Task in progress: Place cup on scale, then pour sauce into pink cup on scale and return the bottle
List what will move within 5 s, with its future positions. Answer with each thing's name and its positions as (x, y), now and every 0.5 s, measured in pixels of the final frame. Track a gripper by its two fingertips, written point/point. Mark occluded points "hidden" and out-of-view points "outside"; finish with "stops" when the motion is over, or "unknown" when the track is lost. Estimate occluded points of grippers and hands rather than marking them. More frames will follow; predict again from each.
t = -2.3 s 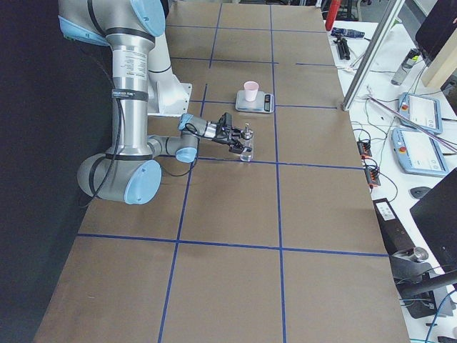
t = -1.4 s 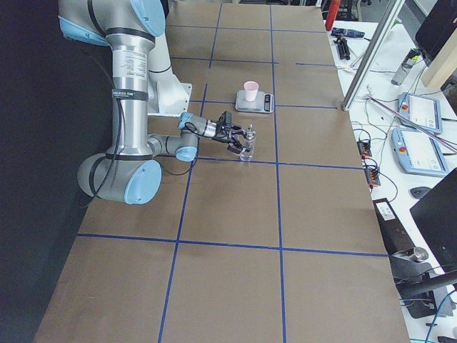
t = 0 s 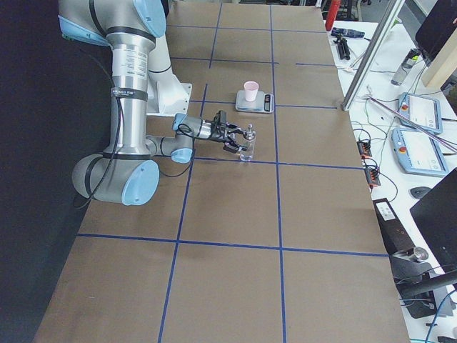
black robot gripper: (247, 149)/(247, 133) (243, 149)/(243, 132) (238, 155)/(237, 138) (235, 163)/(234, 146) (241, 175)/(239, 157) (246, 188)/(243, 168) (257, 201)/(252, 181) (278, 215)/(272, 196) (286, 222)/(282, 205) (272, 233)/(270, 216) (253, 246)/(253, 229)

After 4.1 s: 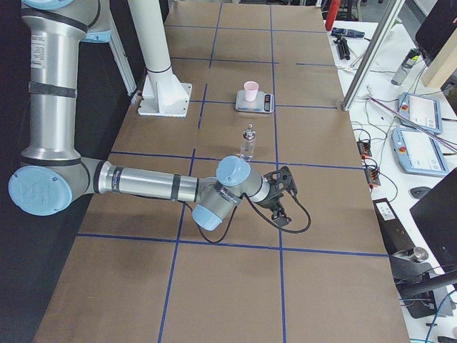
black robot gripper: (287, 224)/(283, 207) (268, 236)/(266, 219) (249, 248)/(249, 231) (239, 254)/(240, 237) stops

